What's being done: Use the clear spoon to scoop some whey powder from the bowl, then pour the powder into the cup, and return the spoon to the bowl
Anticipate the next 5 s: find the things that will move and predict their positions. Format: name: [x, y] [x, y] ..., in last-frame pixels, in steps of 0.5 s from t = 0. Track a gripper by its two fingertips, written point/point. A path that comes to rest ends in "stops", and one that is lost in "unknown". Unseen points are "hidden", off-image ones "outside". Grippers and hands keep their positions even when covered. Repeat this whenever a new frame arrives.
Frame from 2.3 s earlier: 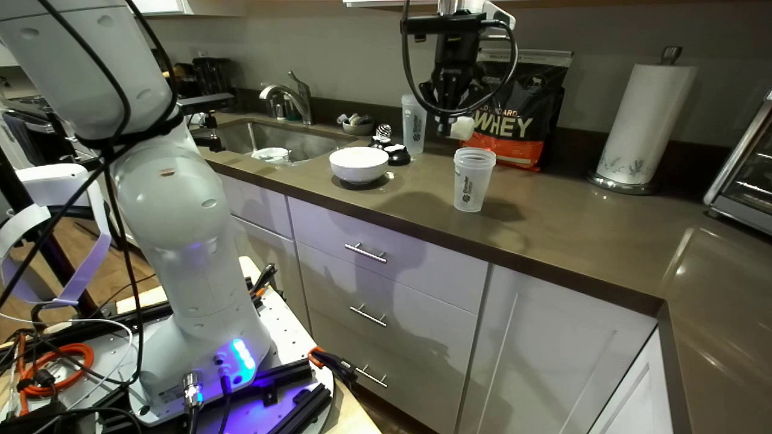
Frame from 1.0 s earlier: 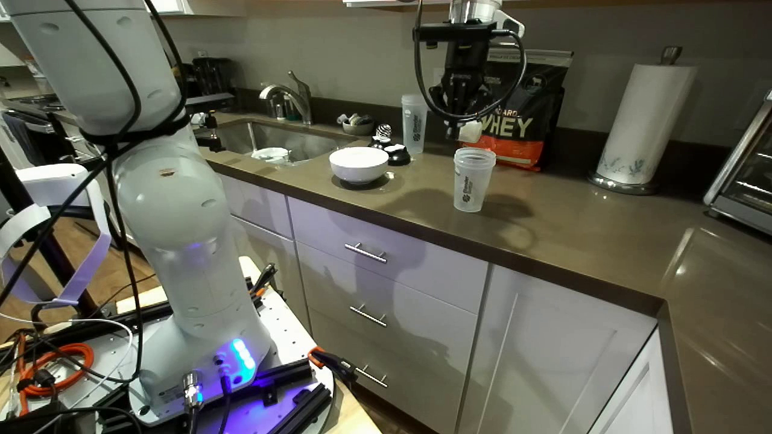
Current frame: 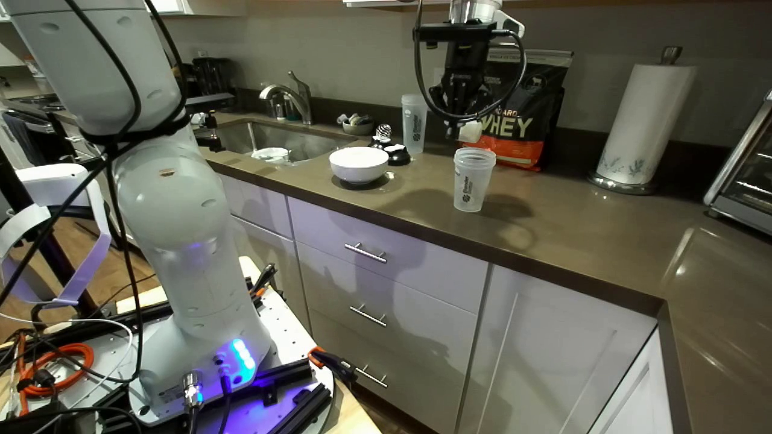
clear plastic scoop spoon: [468, 133] [468, 133] [468, 133] [468, 133] [475, 134] [485, 137] [495, 137] stops
gripper: [454, 140]/[452, 140] [454, 140]/[452, 140] [454, 140]/[452, 140] [454, 140]/[452, 140] [459, 141]/[457, 141] [476, 147]/[474, 147] [482, 148]/[480, 148] stops

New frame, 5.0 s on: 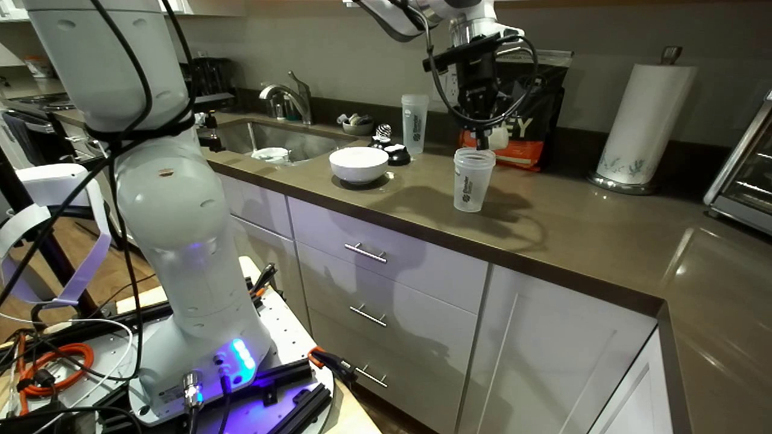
clear plastic scoop spoon: [496, 139] [495, 121] [495, 117] [491, 126] [487, 134] [486, 140] [492, 137] [499, 126] [500, 119] [487, 114] [461, 117]
gripper: [485, 150]/[483, 150] [486, 135]/[484, 135] [484, 129]/[482, 130] [475, 145]/[473, 145] [474, 151]/[472, 152] [476, 151]/[475, 151] [483, 150]/[481, 150] [491, 139]/[489, 140] [493, 131]/[491, 132] [479, 126]/[477, 127] [452, 129]/[450, 129]

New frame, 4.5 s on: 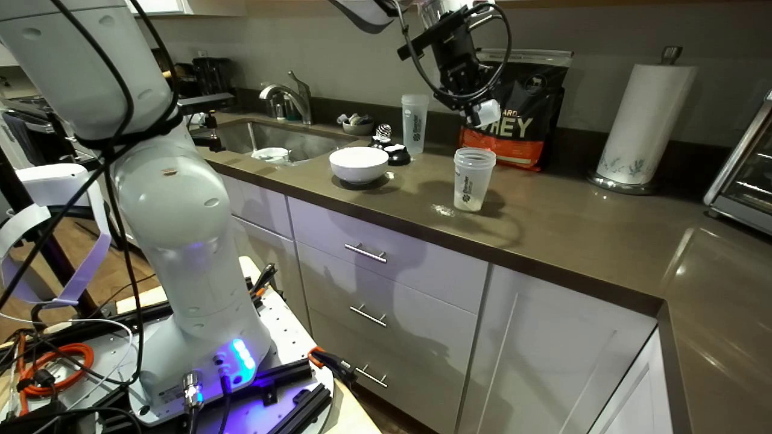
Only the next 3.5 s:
clear plastic scoop spoon: [486, 113] [459, 117] [428, 119] [398, 125] [379, 131] [367, 146] [365, 158] [365, 159]
gripper: [478, 126]/[475, 126] [450, 129]/[448, 130] [420, 130]/[419, 130] [389, 135]/[387, 135] [370, 141]/[368, 141] [358, 153]/[356, 153] [358, 167]/[356, 167] [367, 166]/[356, 165]

